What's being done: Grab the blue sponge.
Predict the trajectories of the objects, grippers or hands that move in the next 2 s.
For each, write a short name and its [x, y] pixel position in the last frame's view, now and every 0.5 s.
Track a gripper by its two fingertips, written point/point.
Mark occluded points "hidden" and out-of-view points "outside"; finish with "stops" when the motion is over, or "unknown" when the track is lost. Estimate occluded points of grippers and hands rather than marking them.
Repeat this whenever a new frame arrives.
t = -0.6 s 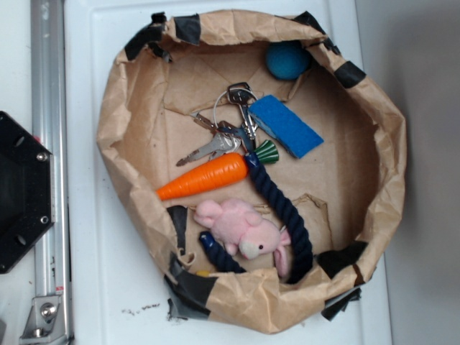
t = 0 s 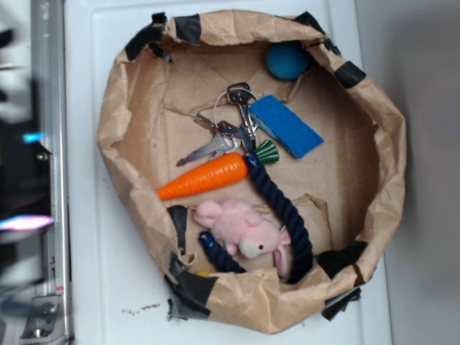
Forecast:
black robot gripper: outside [213, 188]/[214, 75] [256, 174]/[259, 75] [280, 167]/[282, 80] [291, 164]/[291, 86]

